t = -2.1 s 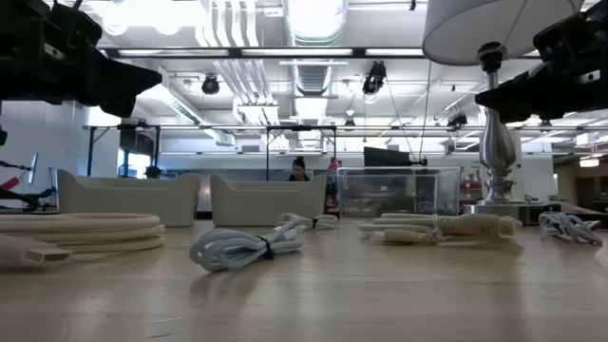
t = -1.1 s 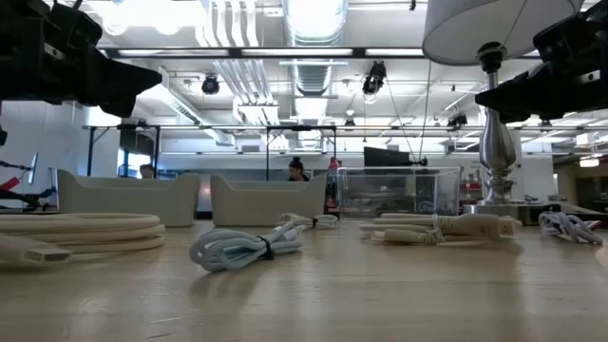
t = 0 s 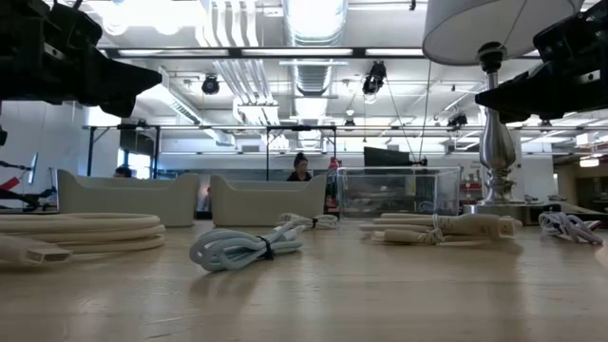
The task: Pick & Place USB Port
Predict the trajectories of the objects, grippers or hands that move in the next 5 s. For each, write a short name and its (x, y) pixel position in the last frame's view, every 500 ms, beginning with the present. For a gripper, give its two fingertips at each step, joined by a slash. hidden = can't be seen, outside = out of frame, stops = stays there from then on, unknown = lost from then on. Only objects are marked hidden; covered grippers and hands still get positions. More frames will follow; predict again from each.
robot's left gripper: (160, 89)/(157, 87) (160, 89)/(157, 87) (160, 89)/(157, 87) (160, 89)/(157, 87) (159, 89)/(157, 87) (160, 89)/(157, 87) (160, 85)/(158, 82) (168, 41)/(165, 36) (197, 42)/(192, 27) (248, 59)/(246, 46) (297, 108)/(299, 96)
robot's right gripper: (478, 100)/(477, 100) (478, 100)/(477, 101) (478, 100)/(477, 100) (478, 100)/(477, 100) (478, 100)/(477, 100) (477, 93)/(476, 94) (472, 57)/(471, 58) (483, 13)/(483, 13) (456, 24)/(453, 30) (437, 70)/(433, 77) (431, 91)/(428, 96)

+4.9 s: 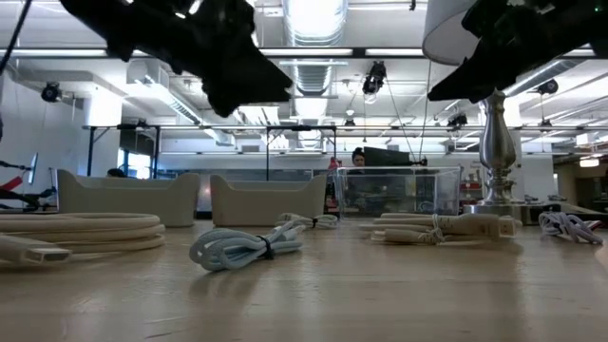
small white cable bundle: (309, 221) (309, 221) (309, 221) (312, 216) (314, 180) (290, 131) (273, 152) hidden hidden hidden hidden
robot's left gripper: (289, 96)/(290, 82) (300, 178)/(309, 174) (292, 215)/(304, 215) (295, 219)/(298, 219) (306, 161)/(308, 160) (272, 121)/(273, 121) (257, 175)/(258, 175) (255, 200)/(258, 201) (278, 153)/(283, 152) (291, 104)/(294, 92) (268, 168)/(273, 155)
robot's right gripper: (433, 94)/(430, 98) (431, 89)/(428, 94) (431, 90)/(428, 94) (430, 90)/(428, 93) (430, 90)/(428, 93) (429, 88)/(427, 91) (428, 88)/(427, 90) (428, 88)/(427, 90) (430, 93)/(428, 97) (426, 119)/(423, 123) (426, 129)/(423, 131)

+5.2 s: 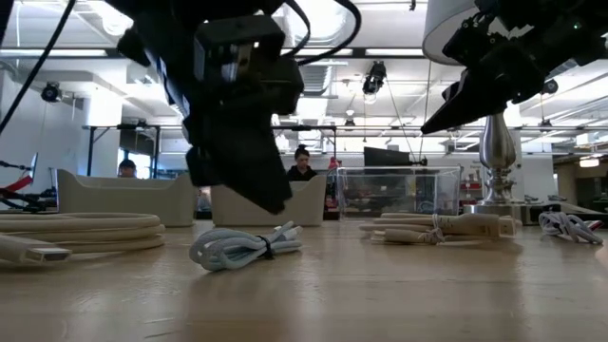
light blue cable bundle: (246, 248) (270, 220) (271, 224) (274, 223) (278, 196) (271, 143) hidden hidden hidden hidden hidden
robot's left gripper: (276, 195)/(282, 181) (289, 230)/(297, 223) (302, 222)/(308, 221) (305, 215)/(305, 215) (313, 177)/(313, 177) (288, 130)/(288, 130) (283, 177)/(283, 177) (283, 196)/(285, 197) (294, 182)/(299, 186) (281, 137)/(285, 139) (255, 95)/(261, 96)
robot's right gripper: (427, 129)/(423, 131) (427, 130)/(424, 131) (427, 130)/(423, 131) (427, 130)/(423, 131) (427, 129)/(423, 131) (426, 129)/(423, 130) (426, 129)/(423, 130) (426, 129)/(423, 130) (424, 125)/(421, 126) (425, 112)/(422, 117) (498, 161)/(499, 167)

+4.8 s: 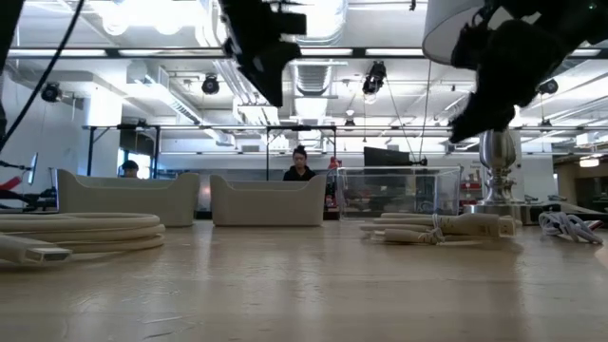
lavender cable bundle: (570, 227) (570, 227) (570, 227) (576, 228) (518, 180) (460, 131) (431, 100) (408, 73) (395, 57) stops
robot's left gripper: (270, 101)/(275, 103) (239, 101)/(246, 100) (238, 106)/(245, 103) (242, 103)/(249, 100) (243, 102)/(250, 99) (262, 99)/(267, 93) (288, 72)/(291, 60) (329, 65)/(333, 54) (377, 90)/(388, 76) (386, 77)/(399, 56) (388, 66)/(395, 53)
robot's right gripper: (457, 135)/(456, 142) (534, 178)/(540, 185) (548, 205)/(561, 209) (545, 230)/(558, 232) (548, 229)/(549, 229) (439, 134)/(439, 134) (392, 37)/(392, 38) (378, 42)/(378, 43) stops

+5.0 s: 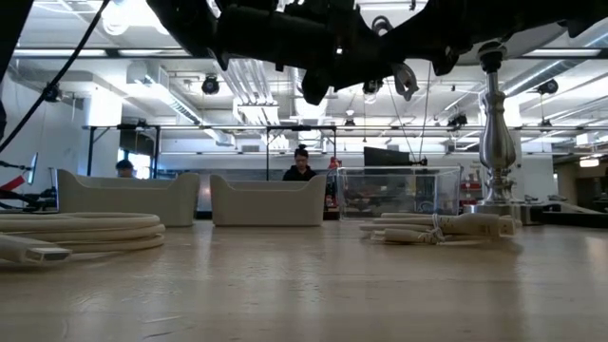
lavender cable bundle: (395, 58) (394, 60) (388, 82) (358, 115) (303, 138) (275, 176) hidden hidden hidden hidden hidden
robot's left gripper: (388, 66)/(395, 53) (389, 65)/(392, 60) (388, 71)/(391, 66) (348, 134)/(351, 132) (297, 142)/(300, 142) (266, 179)/(270, 181) (264, 184)/(270, 189) (270, 123)/(276, 125) (235, 74)/(237, 66) (159, 155)/(148, 151) (134, 209)/(123, 207)
robot's right gripper: (379, 45)/(379, 45) (380, 47)/(380, 48) (381, 50)/(382, 57) (383, 56)/(383, 65) (382, 54)/(383, 63) (384, 60)/(384, 67) (384, 61)/(384, 68) (389, 74)/(389, 81) (391, 81)/(392, 87) (391, 81)/(392, 88) (386, 68)/(386, 72)

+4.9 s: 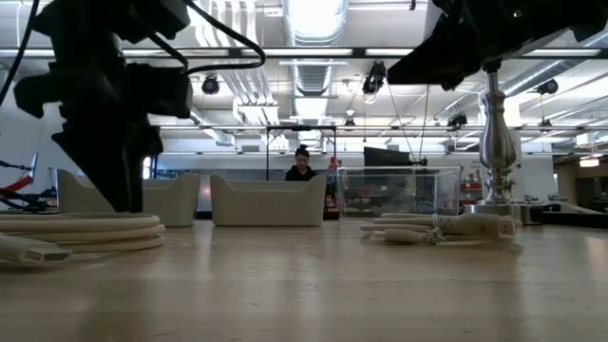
thick white coiled cable: (76, 237) (119, 216) (187, 134) (183, 95) (148, 135) (142, 167) (143, 188) stops
robot's left gripper: (133, 199)/(122, 195) (150, 222)/(145, 223) (214, 91)/(214, 91) (184, 48)/(185, 49) (154, 100)/(155, 102) (150, 139)/(150, 140) (142, 151)/(144, 157) (149, 145)/(151, 154) (172, 126)/(176, 130) (145, 119)/(137, 116) outside
robot's right gripper: (389, 74)/(388, 79) (384, 62)/(384, 67) stops

